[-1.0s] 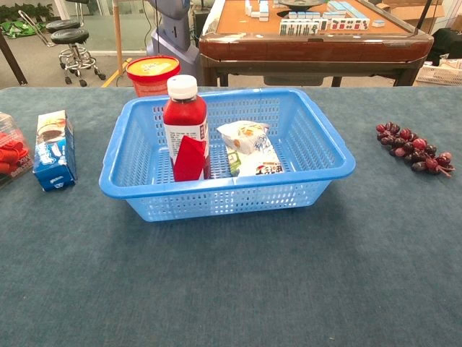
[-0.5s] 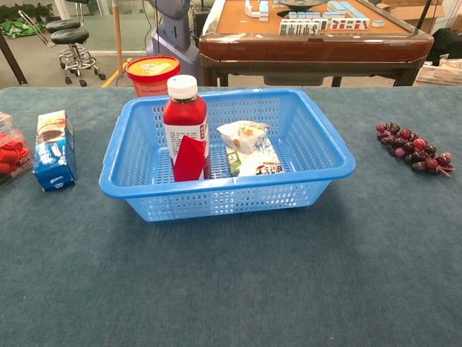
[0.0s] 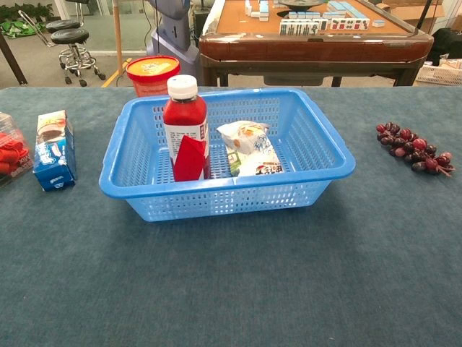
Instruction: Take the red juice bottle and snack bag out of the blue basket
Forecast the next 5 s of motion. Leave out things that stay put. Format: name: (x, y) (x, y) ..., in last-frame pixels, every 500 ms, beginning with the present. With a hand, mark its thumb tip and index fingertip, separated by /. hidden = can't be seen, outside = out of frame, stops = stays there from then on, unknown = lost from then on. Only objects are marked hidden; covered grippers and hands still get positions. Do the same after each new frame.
red juice bottle: (188, 132) (188, 132) (188, 132) (188, 132) (187, 130) (205, 85) (284, 21) (357, 34) (365, 83) (370, 102) (371, 103)
right robot hand: outside (458, 116)/(406, 58) (305, 128)/(269, 75) (219, 138)/(202, 88) (193, 139)/(188, 84) (206, 82)/(205, 49) (289, 6)/(291, 0) (363, 22)/(368, 14) (370, 76)/(375, 48) (383, 64)/(380, 23) (374, 33)/(354, 0)

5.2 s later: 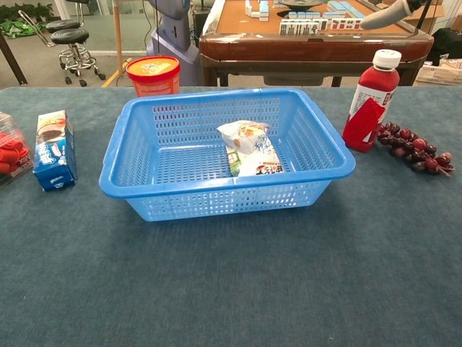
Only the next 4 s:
white snack bag: (250, 152) (250, 152) (250, 152) (250, 153) (248, 157) (250, 134) (285, 78) (394, 98) (367, 176)
right robot hand: (362, 25)/(334, 0) (298, 98)/(264, 35) (265, 140)/(235, 86) (254, 158)/(229, 113) (243, 147)/(230, 131) (248, 100)/(241, 94) (282, 25)/(276, 21) (388, 43)/(380, 40) (385, 77)/(356, 65)

